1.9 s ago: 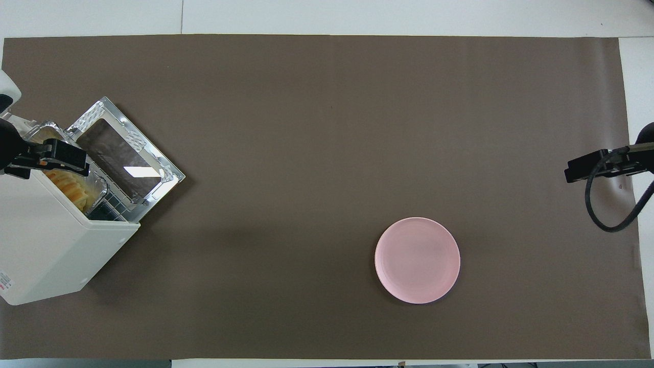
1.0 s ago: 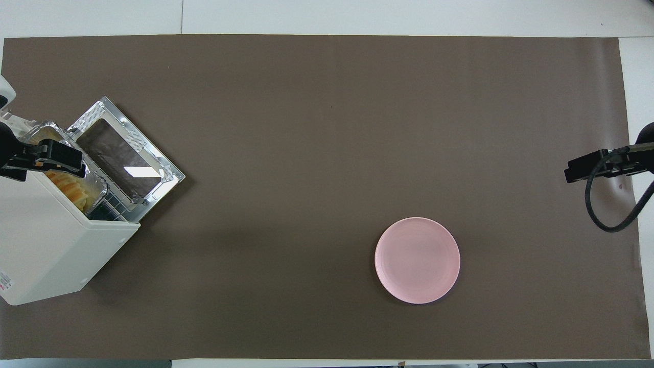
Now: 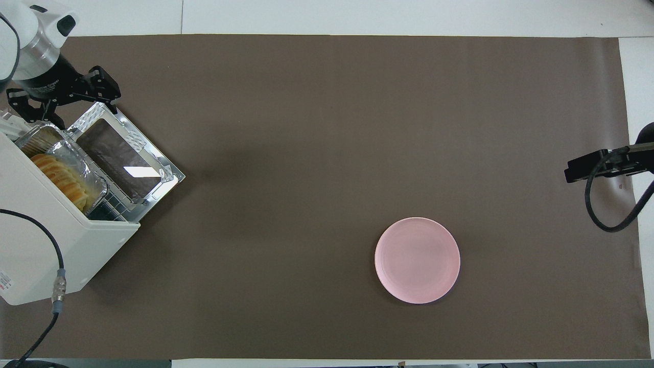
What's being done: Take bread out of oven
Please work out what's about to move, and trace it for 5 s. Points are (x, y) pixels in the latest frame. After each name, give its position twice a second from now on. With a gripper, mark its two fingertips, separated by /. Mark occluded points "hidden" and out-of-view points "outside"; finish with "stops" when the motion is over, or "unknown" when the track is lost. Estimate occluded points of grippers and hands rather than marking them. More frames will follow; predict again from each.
aluminium foil tray: (60, 172) (60, 172) (60, 172) (61, 172) (68, 169) (113, 140) (220, 141) (277, 166) (283, 178) stops
golden ridged bread: (62, 180) (62, 180) (62, 180) (63, 180) (67, 178) (113, 141) (215, 141) (271, 165) (276, 177) stops
robot's left gripper: (110, 107)/(60, 122) (101, 122)/(54, 139) (107, 143)/(64, 161) (106, 150)/(75, 164) (98, 159)/(98, 159) (170, 120)/(169, 120) (280, 153)/(279, 153) (307, 184)/(306, 183) (311, 176)/(295, 175) (244, 129)/(199, 137) (120, 113)/(69, 131)
robot's right gripper: (627, 169)/(571, 175) (627, 169)/(571, 175) (627, 169)/(571, 175) (627, 169)/(571, 175) (629, 170)/(573, 176) (631, 171)/(576, 177) (632, 171)/(576, 177) (634, 171)/(579, 176) (633, 172)/(577, 177) (600, 169)/(546, 172) (472, 162)/(423, 161)

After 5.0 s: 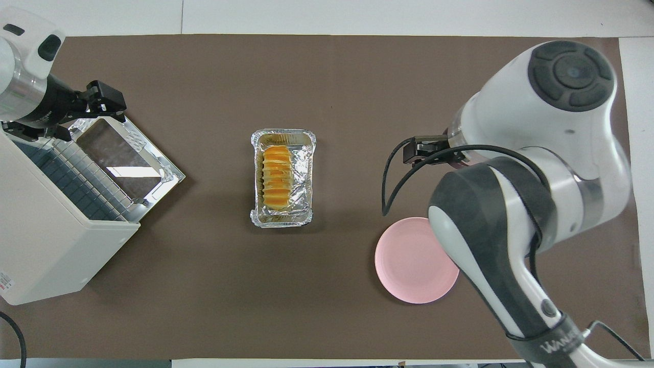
aluminium foil tray: (283, 178) (283, 178) (283, 178) (283, 178) (284, 178) (292, 177) (315, 156) (376, 138) (418, 129) (418, 134) (421, 135)
golden ridged bread: (276, 177) (276, 177) (276, 177) (276, 177) (277, 177) (285, 175) (308, 156) (369, 140) (409, 130) stops
robot's left gripper: (117, 115)/(66, 133) (78, 155)/(25, 165) (98, 195)/(44, 202) (91, 192)/(38, 193) (92, 181)/(36, 182) stops
robot's right gripper: (464, 162)/(416, 161) (376, 166)/(335, 160) (346, 173)/(309, 167) (331, 183)/(297, 178) (329, 178)/(309, 175) (317, 176)/(316, 175) (344, 153)/(344, 153) (424, 120)/(423, 120) (449, 126)/(448, 126) (444, 130)/(443, 130) (452, 132)/(435, 130)

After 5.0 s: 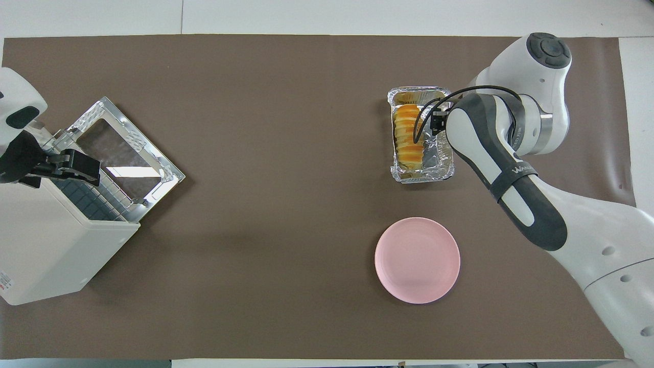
golden ridged bread: (409, 135) (409, 135) (409, 135) (409, 135) (410, 136) (414, 136) (420, 135) (428, 136) (438, 156) (425, 189) (414, 224)
robot's right gripper: (450, 132)/(436, 130) (470, 128)/(434, 125) (447, 132)/(410, 129) (444, 138)/(408, 134) (437, 138)/(402, 134) (424, 138)/(411, 136) (425, 136)/(421, 136) (430, 136)/(426, 135) (449, 149)/(445, 148) (422, 207)/(418, 207) (421, 234)/(417, 233)

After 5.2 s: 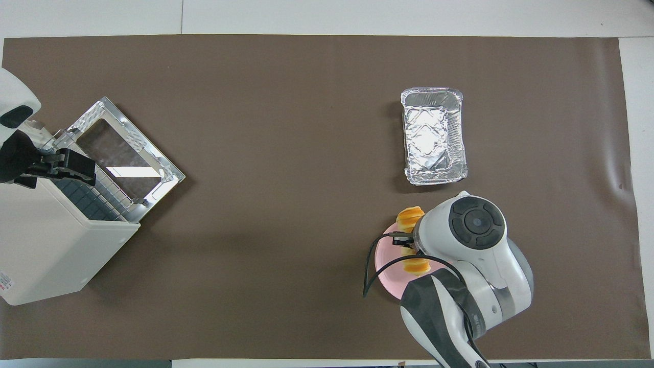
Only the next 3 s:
robot's right gripper: (418, 242)/(414, 242) (421, 248)/(414, 247) (436, 244)/(398, 241) (501, 175)/(455, 171) (582, 182)/(530, 185) (639, 173)/(577, 176) (630, 181)/(571, 183)

